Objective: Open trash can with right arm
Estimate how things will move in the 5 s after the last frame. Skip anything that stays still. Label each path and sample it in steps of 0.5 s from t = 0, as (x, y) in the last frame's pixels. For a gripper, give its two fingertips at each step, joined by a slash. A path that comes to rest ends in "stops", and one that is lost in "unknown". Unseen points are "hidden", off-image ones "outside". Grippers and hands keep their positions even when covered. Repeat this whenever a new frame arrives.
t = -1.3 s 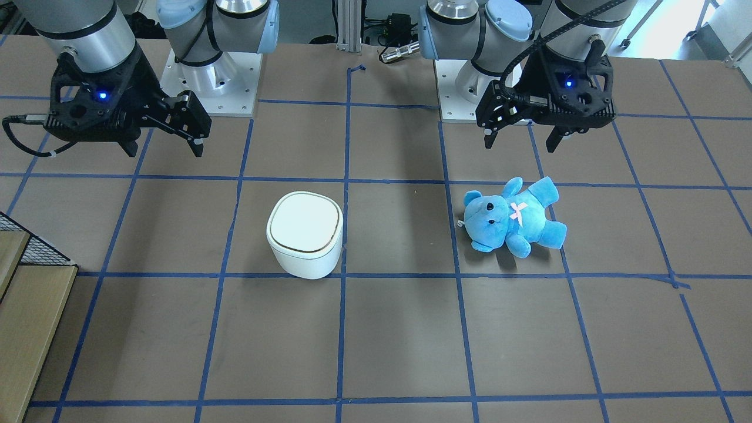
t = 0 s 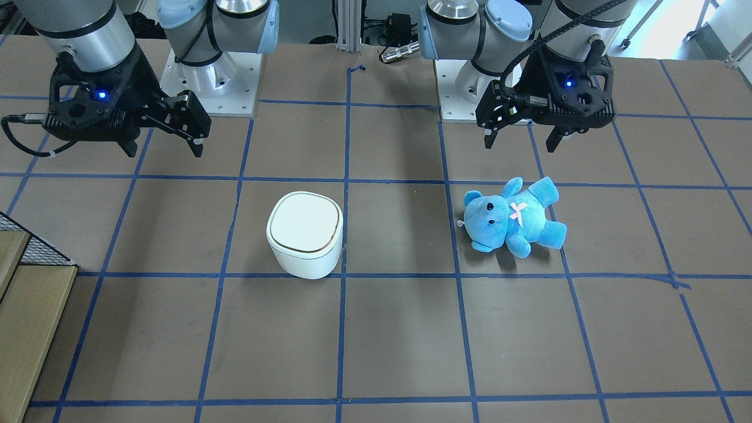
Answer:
robot's right gripper: (196, 152)/(136, 151) (197, 152)/(136, 151) (244, 157)/(197, 155) (267, 173)/(267, 173) (274, 218)/(274, 218) (281, 233)/(281, 233) (279, 229)/(279, 229) (274, 210)/(274, 210) (254, 185)/(254, 185) (219, 165)/(219, 165) (208, 154)/(201, 154)

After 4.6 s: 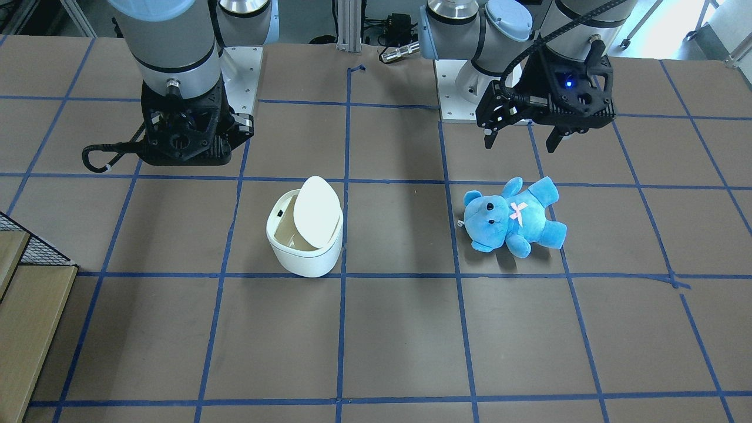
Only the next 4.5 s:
robot's right gripper: (212, 160)/(212, 160) (210, 153)/(194, 154) (216, 146)/(157, 155) (194, 146)/(124, 154) (189, 150)/(121, 153) (200, 158)/(133, 162) (201, 161)/(135, 165) (197, 166)/(130, 170) stops

